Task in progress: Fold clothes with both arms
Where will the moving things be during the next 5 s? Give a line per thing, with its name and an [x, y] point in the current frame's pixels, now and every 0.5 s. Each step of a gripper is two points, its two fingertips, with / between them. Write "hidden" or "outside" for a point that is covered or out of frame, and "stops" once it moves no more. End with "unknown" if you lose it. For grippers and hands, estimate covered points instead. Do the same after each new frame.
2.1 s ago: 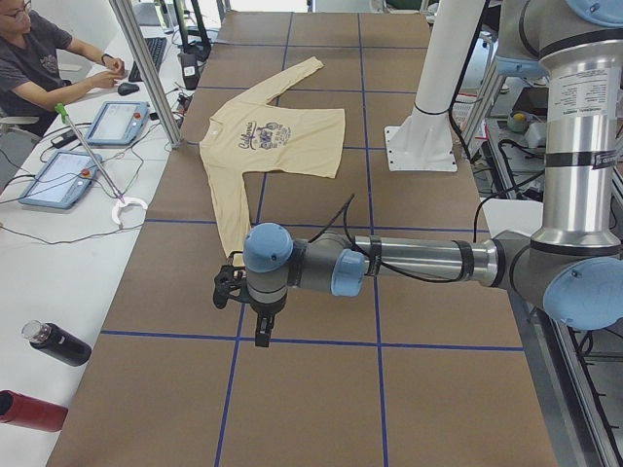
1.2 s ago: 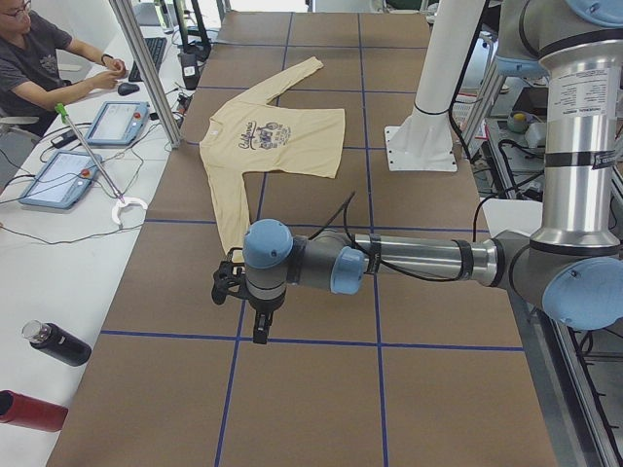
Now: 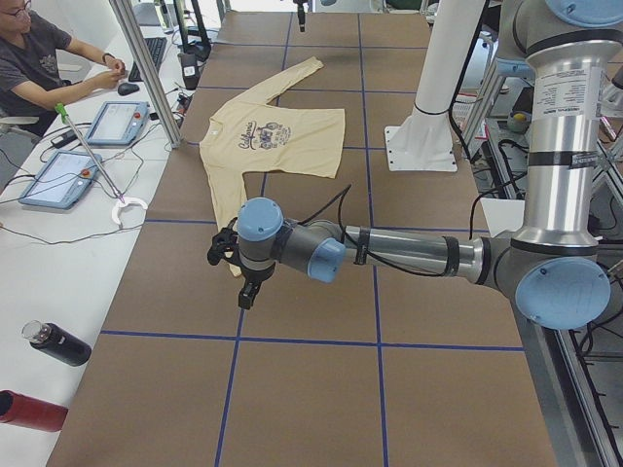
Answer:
robot's left gripper: [249, 302]/[264, 272] [249, 293]/[264, 264] [250, 290]/[265, 261] [251, 289]/[266, 259] [251, 286]/[266, 257] [251, 285]/[266, 255] [252, 282]/[267, 252] stops
robot's right gripper: [304, 34]/[303, 27] [306, 48]/[305, 40] [311, 59]/[309, 51] [315, 63]/[313, 54] [316, 64]/[314, 56] [315, 64]/[314, 59] [316, 64]/[315, 59] [316, 64]/[315, 59] [315, 62]/[315, 62] [310, 59]/[310, 59] [291, 57]/[291, 57]

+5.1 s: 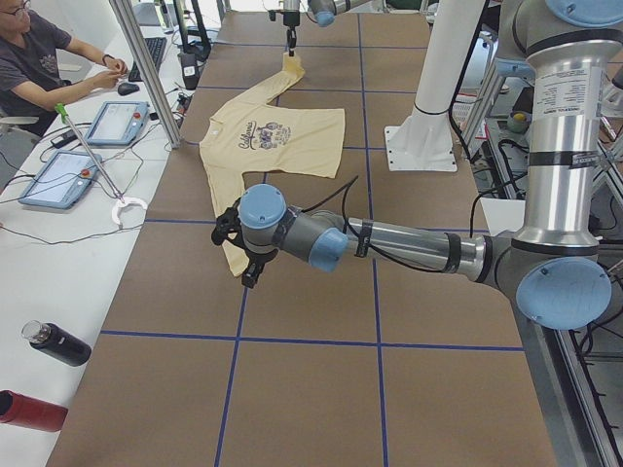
robot's left gripper: [254, 281]/[269, 251] [254, 282]/[269, 252] [254, 283]/[269, 253] [255, 285]/[269, 255] [254, 286]/[269, 256] [252, 285]/[267, 256] [252, 285]/[267, 255] [252, 285]/[266, 255] [245, 272]/[256, 242] [245, 261]/[251, 233] [247, 264]/[250, 240]
robot's right gripper: [285, 58]/[285, 58] [260, 61]/[259, 61] [240, 64]/[240, 64] [238, 85]/[238, 85] [246, 111]/[246, 111] [245, 136]/[245, 135] [239, 144]/[239, 143] [228, 143]/[229, 136] [228, 139]/[232, 128] [239, 114]/[244, 102] [254, 88]/[258, 77]

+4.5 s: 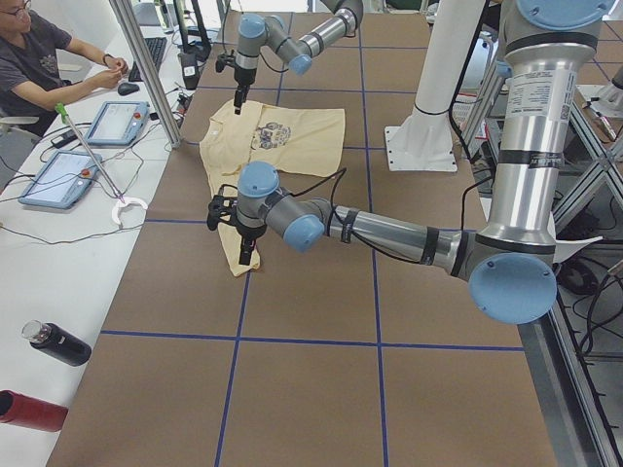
robot's left gripper: [246, 260]/[252, 232] [246, 266]/[248, 242] [234, 279]/[237, 256] [237, 277]/[240, 256] [239, 276]/[243, 258] [240, 278]/[244, 262] [240, 277]/[243, 261] [240, 274]/[243, 262] [240, 273]/[242, 264] [240, 266]/[240, 265] [242, 238]/[243, 238]
robot's right gripper: [240, 112]/[245, 101] [256, 87]/[259, 75] [262, 78]/[265, 67] stops

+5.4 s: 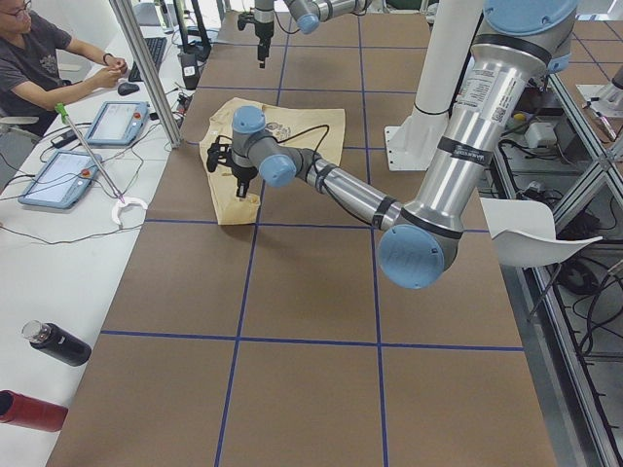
robot's left gripper: [243, 201]/[244, 201] [235, 141]/[235, 141] [234, 89]/[234, 89] [242, 71]/[242, 71] [245, 75]/[245, 74] [241, 81]/[241, 80] [255, 89]/[255, 88] [258, 98]/[258, 98] [266, 95]/[266, 95] [270, 94]/[270, 94] [274, 94]/[274, 87]
robot's right gripper: [263, 69]/[267, 59] [277, 54]/[280, 43] [286, 48]/[287, 37] [286, 48]/[286, 37] [285, 49]/[286, 37] [285, 49]/[286, 38] [285, 50]/[286, 39] [284, 51]/[285, 40] [283, 53]/[284, 41] stops

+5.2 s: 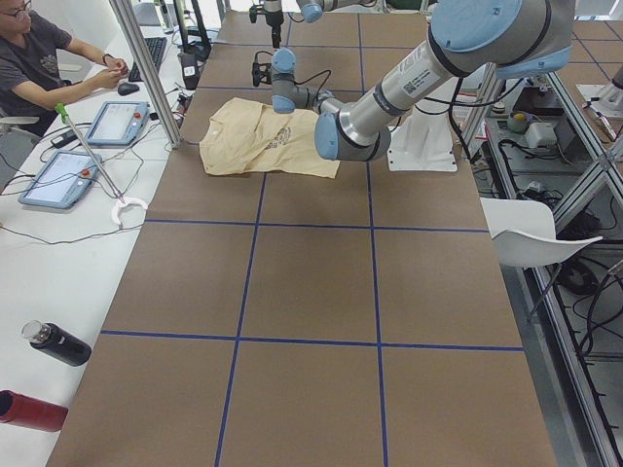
robot's left gripper: [275, 96]/[275, 81] [277, 105]/[277, 84] [286, 123]/[285, 102] [292, 129]/[292, 108] [291, 128]/[291, 107] [289, 129]/[289, 107] [289, 129]/[289, 108] [289, 131]/[289, 109] [305, 149]/[305, 129] [329, 168]/[328, 151] [333, 175]/[331, 160]
robot's right gripper: [279, 54]/[280, 43] [280, 55]/[282, 45] [292, 70]/[295, 62] [316, 95]/[318, 88] [334, 111]/[335, 103] [338, 115]/[340, 106] [339, 114]/[340, 110] [341, 111]/[341, 111] stops

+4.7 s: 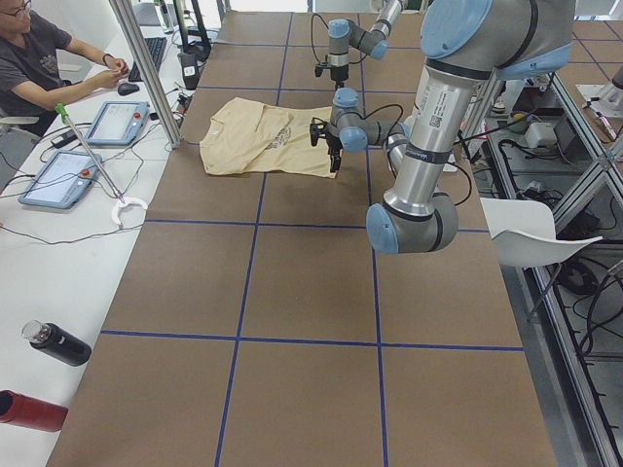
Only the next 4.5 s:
yellow long-sleeved shirt: [271, 139] [270, 139] [270, 139] [270, 139] [270, 138] [270, 138] [276, 137] [289, 137] [296, 137] [298, 137]
robot's left gripper: [332, 172]/[330, 155] [333, 178]/[331, 162] [333, 180]/[331, 166] [333, 180]/[332, 168] [333, 177]/[332, 173] [333, 170]/[333, 170] [339, 159]/[339, 159] [358, 162]/[358, 161] [377, 162]/[377, 162] [361, 158]/[361, 158]
robot's right gripper: [341, 109]/[341, 109] [338, 108]/[339, 108] [337, 107]/[337, 107] [337, 106]/[337, 106] [336, 106]/[336, 106] [336, 106]/[336, 105] [340, 102]/[340, 102] [357, 100]/[357, 100] [371, 94]/[371, 94] [360, 93]/[360, 93]

